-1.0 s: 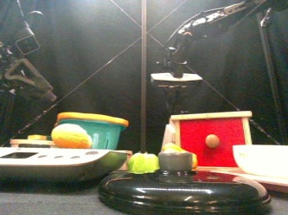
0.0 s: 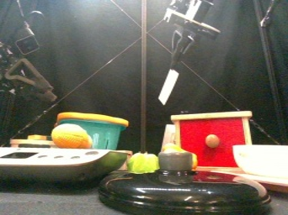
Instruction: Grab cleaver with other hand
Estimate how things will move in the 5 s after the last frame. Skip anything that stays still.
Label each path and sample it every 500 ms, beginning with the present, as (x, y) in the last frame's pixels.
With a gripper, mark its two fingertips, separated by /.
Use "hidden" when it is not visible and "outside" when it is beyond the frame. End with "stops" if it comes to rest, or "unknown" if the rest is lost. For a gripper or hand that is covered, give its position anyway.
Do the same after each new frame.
white cleaver with black handle: (170, 83) (157, 70) (143, 58) (122, 63) (112, 62) (111, 62) (111, 62) (111, 61) (112, 60) (112, 60) (109, 66)
left gripper: (52, 88)/(55, 99) (57, 65)/(62, 76) (61, 41)/(68, 53) (70, 43)/(77, 55) (78, 50)/(83, 62) (83, 57)/(84, 66) (87, 61)/(86, 69) (91, 66)/(89, 70) (93, 71)/(91, 72) (92, 69)/(91, 71) (90, 71)/(89, 73)
right gripper: (172, 66)/(175, 66) (163, 52)/(166, 54) (153, 39)/(156, 42) (134, 42)/(136, 45) (124, 41)/(127, 43) (123, 40)/(126, 43) (122, 39)/(125, 42) (122, 39)/(125, 41) (122, 39)/(125, 41) (124, 40)/(127, 42) (132, 48)/(134, 52)

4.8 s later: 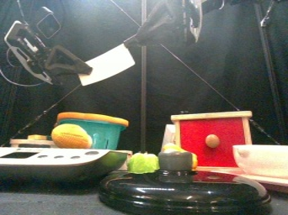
white cleaver with black handle: (112, 62) (106, 73) (105, 73) (104, 76) (103, 77) (104, 77) (104, 77) (104, 77) (104, 76) (104, 75) (104, 74)
left gripper: (91, 70)/(90, 72) (88, 73)/(86, 74) (86, 73)/(85, 74) (85, 76)/(83, 77) (84, 77)/(83, 78) (84, 77)/(83, 78) (85, 77)/(83, 78) (85, 78)/(84, 79) (85, 77)/(83, 77) stops
right gripper: (127, 42)/(129, 45) (140, 58)/(142, 64) (137, 69)/(139, 75) (134, 77)/(136, 82) (139, 59)/(145, 81) (156, 41)/(167, 68) (178, 37)/(190, 49) (199, 32)/(213, 30) (177, 37)/(187, 45) (154, 42)/(161, 60) (137, 49)/(139, 71)

